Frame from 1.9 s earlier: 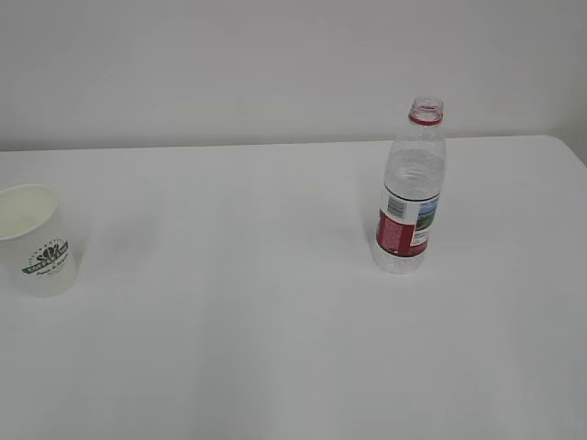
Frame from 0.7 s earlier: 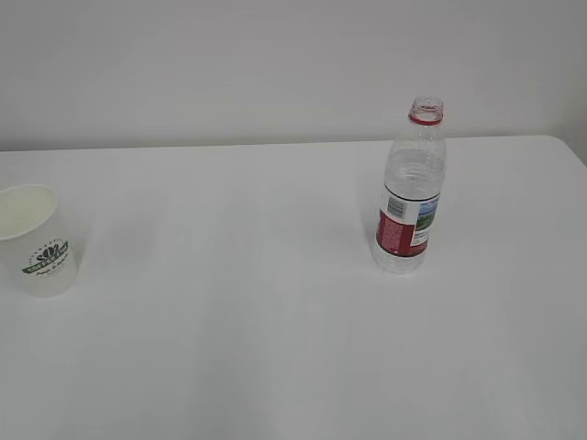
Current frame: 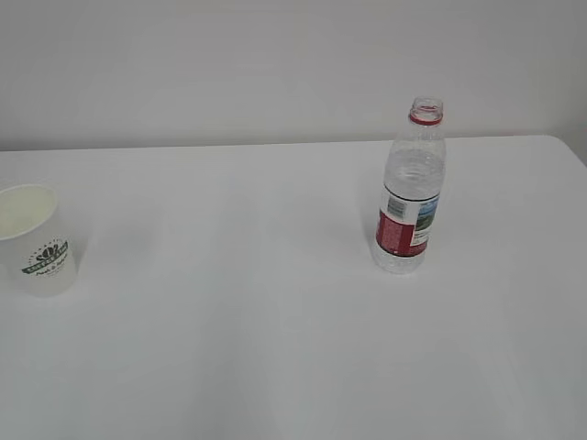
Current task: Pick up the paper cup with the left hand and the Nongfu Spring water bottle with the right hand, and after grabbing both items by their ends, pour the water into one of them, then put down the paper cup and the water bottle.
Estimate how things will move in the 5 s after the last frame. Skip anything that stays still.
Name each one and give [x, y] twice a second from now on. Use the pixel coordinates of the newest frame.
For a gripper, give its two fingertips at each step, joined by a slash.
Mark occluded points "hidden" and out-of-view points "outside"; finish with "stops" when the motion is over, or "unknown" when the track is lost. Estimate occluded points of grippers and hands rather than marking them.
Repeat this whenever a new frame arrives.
robot's left gripper: outside outside outside outside outside outside outside outside outside outside/[15, 225] [20, 257]/[56, 256]
robot's right gripper: outside outside outside outside outside outside outside outside [530, 186]/[585, 168] [507, 233]/[559, 214] [455, 250]/[499, 233]

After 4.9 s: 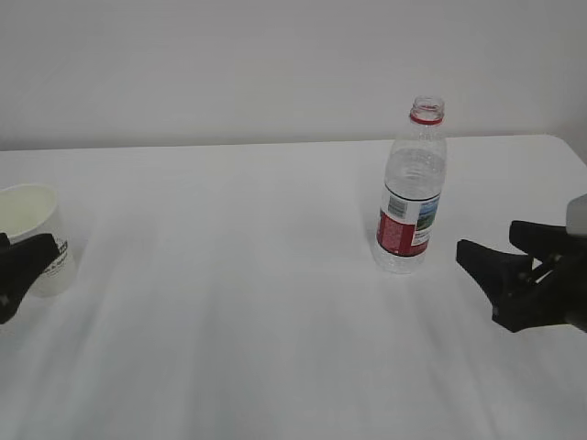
robot's left gripper: [10, 242]/[47, 242] [28, 273]/[65, 277] [26, 271]/[63, 277] [26, 271]/[63, 277] [30, 283]/[67, 288] stops
robot's right gripper: [462, 252]/[507, 233] [441, 267]/[482, 251] [430, 243]/[479, 226] [418, 236]/[465, 222] [402, 198]/[447, 181] [393, 205]/[437, 188] [384, 210]/[425, 195] [376, 194]/[415, 179] [372, 208]/[411, 194] [371, 197]/[409, 183] [374, 196]/[405, 184]

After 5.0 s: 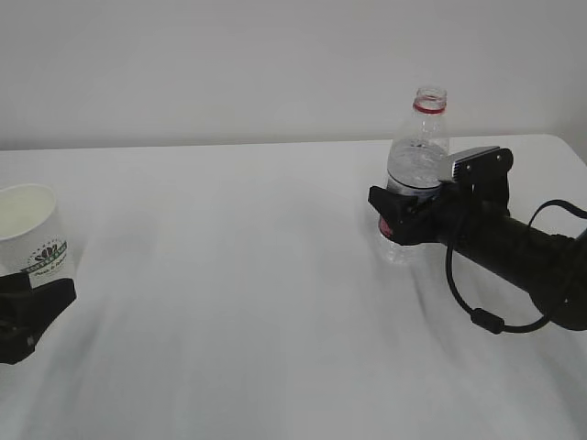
clear water bottle with red label: [414, 181] [413, 180] [414, 170] [419, 173] [439, 184] [461, 170] [471, 167] [465, 171] stops
robot's left gripper: [30, 283]/[66, 288] [31, 283]/[66, 288] [31, 283]/[66, 288] [31, 283]/[66, 288] [31, 283]/[66, 288] [29, 282]/[64, 286] [21, 280]/[57, 282] outside/[16, 263] outside/[32, 268] outside/[51, 278] [8, 269]/[63, 266]
robot's right gripper: [374, 196]/[406, 184] [376, 195]/[404, 185] [377, 192]/[405, 178] [377, 191]/[406, 174] [398, 207]/[429, 191] [415, 193]/[449, 177] [421, 191]/[456, 175] [416, 198]/[451, 180] stops

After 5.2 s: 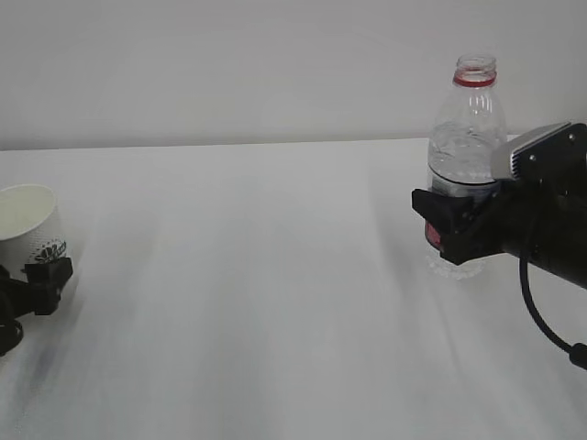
white paper cup with green logo: [35, 240] [34, 236] [36, 230] [42, 229] [50, 223] [71, 208] [118, 223] [198, 222] [261, 229] [310, 242] [317, 246]
clear water bottle with red label: [464, 172] [464, 172] [464, 171] [465, 171] [465, 171] [467, 170] [470, 169] [470, 169] [479, 168] [491, 174] [520, 174]
robot's left gripper: [10, 268]/[64, 265] [19, 258]/[72, 254] [26, 246]/[76, 243] [29, 246]/[74, 243] [50, 233]/[92, 235] [86, 222]/[123, 230] [134, 241]/[163, 255] [227, 236]/[251, 260] [287, 244]/[309, 277] [327, 254]/[350, 292] [334, 258]/[357, 297]
robot's right gripper: [416, 198]/[451, 180] [418, 198]/[452, 178] [418, 198]/[452, 178] [418, 198]/[452, 178] [418, 197]/[453, 178] [420, 196]/[454, 177] [423, 194]/[458, 175] [423, 194]/[458, 176] [433, 192]/[470, 173] [443, 202]/[480, 184] [466, 205]/[507, 187]

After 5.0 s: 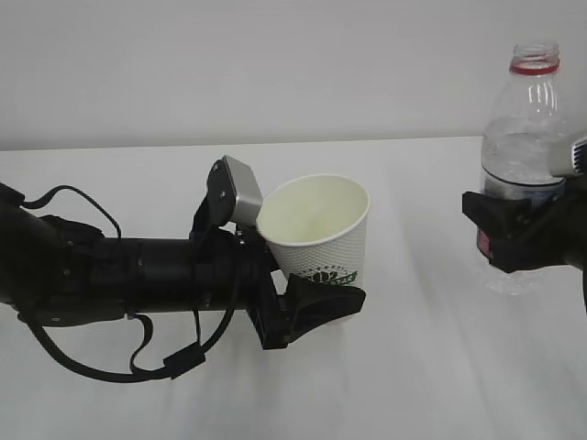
white paper cup with green logo: [317, 247] [318, 245] [346, 265] [354, 266] [380, 267] [401, 267] [411, 271] [409, 283] [398, 293] [386, 289] [393, 297]
clear water bottle with red label: [522, 174] [532, 168] [544, 159] [545, 161] [546, 161] [546, 161] [545, 162] [545, 167] [544, 168] [542, 170] [540, 175]
robot's left gripper: [334, 258]/[357, 297] [333, 256]/[357, 293] [362, 275]/[388, 318] [364, 274]/[389, 319] [381, 275]/[406, 321] [403, 276]/[429, 322] [411, 280]/[436, 326] [413, 285]/[437, 331] [396, 300]/[418, 346] [389, 299]/[408, 345] [395, 306]/[415, 353]
robot's right gripper: [467, 202]/[508, 185] [476, 197]/[518, 181] [487, 189]/[531, 172] [488, 192]/[532, 175] [488, 192]/[532, 175] [488, 192]/[532, 175] [488, 192]/[532, 174] [489, 198]/[532, 178] [489, 198]/[532, 178] [489, 200]/[532, 176] [490, 204]/[531, 172]

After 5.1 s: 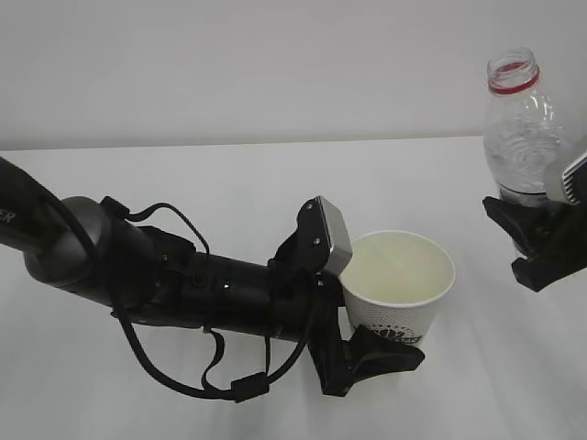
white paper cup with green logo: [394, 299] [394, 297] [396, 304] [397, 311] stops
clear water bottle with red label: [539, 176] [538, 181] [535, 185] [532, 189] [529, 194] [527, 199] [526, 203] [526, 206] [525, 205] [523, 202] [521, 197]
robot's left gripper: [397, 308]/[417, 356] [397, 307]/[417, 354] [397, 311]/[416, 360] [402, 320]/[417, 372] [401, 324]/[418, 375] [401, 326]/[418, 377] [401, 328]/[417, 379] [404, 323]/[420, 374] stops
robot's right gripper: [490, 204]/[531, 172] [492, 207]/[530, 169] [494, 210]/[528, 168] [497, 216]/[527, 171] [499, 218]/[525, 170] [501, 219]/[523, 169] [502, 219]/[522, 169] [504, 219]/[520, 169] [505, 213]/[519, 162] [506, 211]/[518, 160] [506, 202]/[518, 151]

